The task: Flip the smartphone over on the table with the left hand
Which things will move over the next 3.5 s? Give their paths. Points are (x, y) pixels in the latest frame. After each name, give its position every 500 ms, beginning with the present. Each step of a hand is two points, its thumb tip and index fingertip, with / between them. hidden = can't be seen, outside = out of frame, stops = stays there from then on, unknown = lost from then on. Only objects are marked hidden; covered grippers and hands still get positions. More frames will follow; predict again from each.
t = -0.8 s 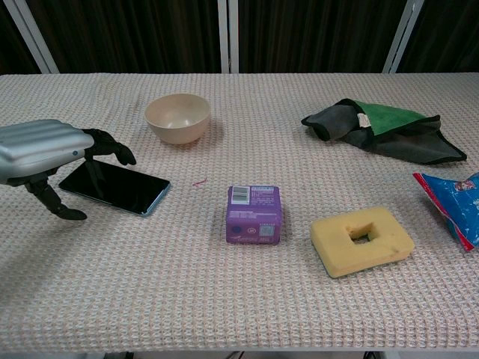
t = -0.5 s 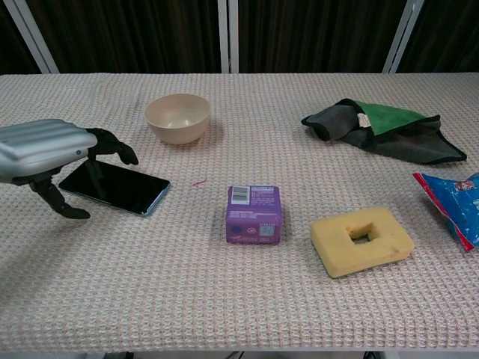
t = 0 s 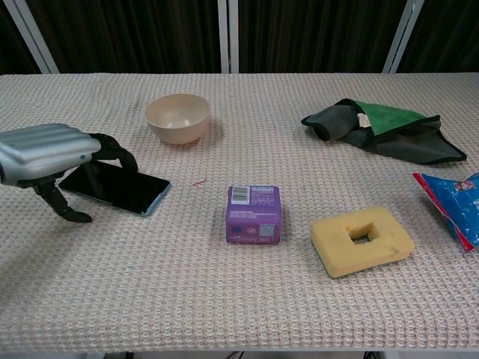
teal smartphone: (115, 187) (117, 182) (123, 174) (127, 160) (128, 148) (123, 147) (110, 173) (107, 175)
left robot hand: (90, 220)/(135, 171) (100, 207)/(138, 173) (113, 182)/(127, 172) (123, 160)/(129, 151) (128, 145)/(130, 136) (126, 145)/(127, 135) (112, 170)/(116, 157) (100, 172)/(126, 151)

